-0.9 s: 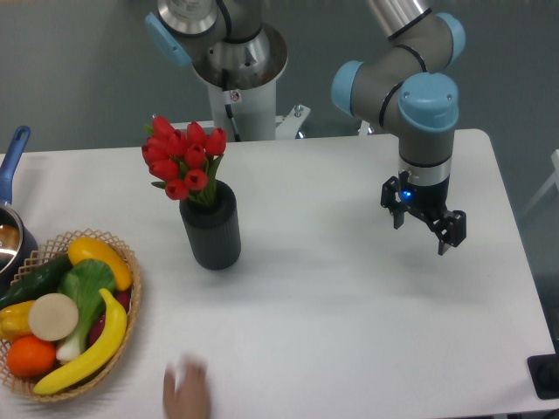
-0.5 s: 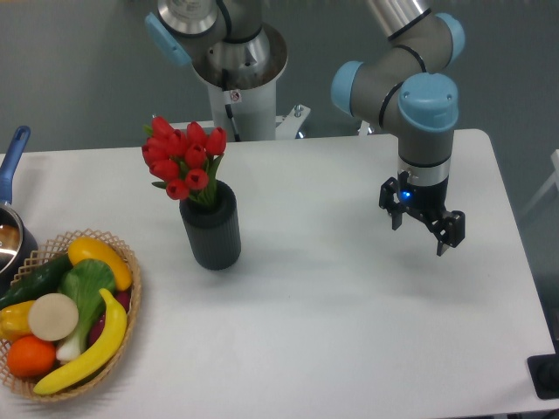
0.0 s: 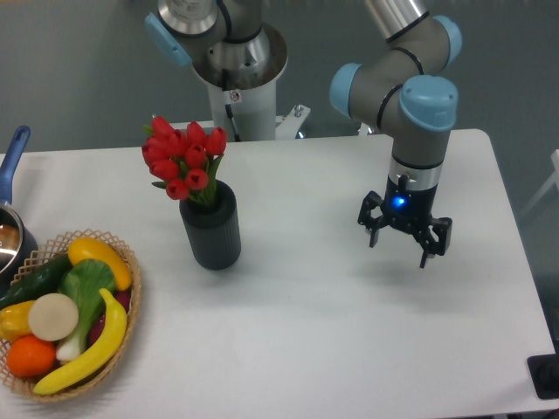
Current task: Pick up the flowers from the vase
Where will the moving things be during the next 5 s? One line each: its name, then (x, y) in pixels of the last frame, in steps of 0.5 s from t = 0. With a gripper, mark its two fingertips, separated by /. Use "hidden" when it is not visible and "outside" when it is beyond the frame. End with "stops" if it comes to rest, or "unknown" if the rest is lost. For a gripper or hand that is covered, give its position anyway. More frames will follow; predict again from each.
red tulip bouquet: (188, 169) (188, 169) (188, 169) (188, 169) (188, 169) (188, 169) (188, 169) (186, 173) (182, 179) (179, 169) (185, 152)
gripper: (422, 262)/(376, 244) (382, 278)/(336, 255) (328, 248)/(284, 222) (286, 206)/(243, 181) (256, 186)/(215, 162) (243, 173)/(203, 150) (231, 189)/(193, 161) (215, 199)/(178, 165) (199, 197)/(181, 180) (191, 182)/(186, 177) (196, 170)/(190, 165)

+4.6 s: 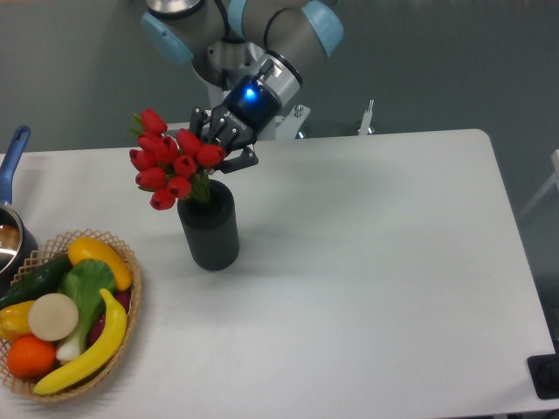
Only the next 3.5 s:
red tulip bouquet: (179, 168) (186, 150) (193, 132) (200, 116) (231, 105) (274, 117) (327, 210) (367, 286)
gripper: (191, 181)/(185, 176) (197, 168)/(191, 163) (206, 159)/(199, 153) (215, 140)/(207, 133) (228, 123)/(219, 115) (299, 131)/(289, 125) (380, 192)/(368, 189) (388, 280)/(378, 278)

